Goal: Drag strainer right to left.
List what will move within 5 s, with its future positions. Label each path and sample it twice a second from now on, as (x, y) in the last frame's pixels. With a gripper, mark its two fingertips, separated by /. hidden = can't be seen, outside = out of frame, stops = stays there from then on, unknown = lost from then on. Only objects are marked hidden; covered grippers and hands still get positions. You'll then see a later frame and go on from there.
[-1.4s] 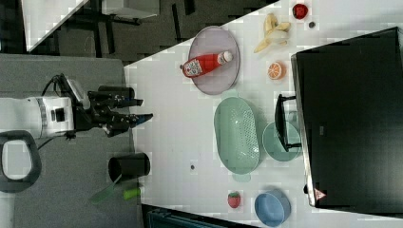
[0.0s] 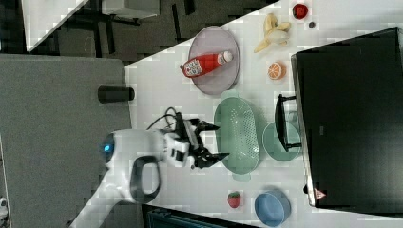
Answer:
green oval strainer: (237, 135) (237, 135) (236, 135) (231, 136) (225, 137) (213, 139) (202, 140) (191, 139) (180, 137) (174, 138) (172, 137)
robot gripper: (220, 128)/(229, 154) (231, 123)/(238, 148) (240, 119)/(245, 143) (231, 122)/(235, 147) (222, 125)/(225, 149) (212, 127)/(214, 150) (201, 127)/(203, 149) (190, 125)/(191, 147) (179, 123)/(180, 144) (173, 125)/(174, 145) (172, 133)/(173, 153)

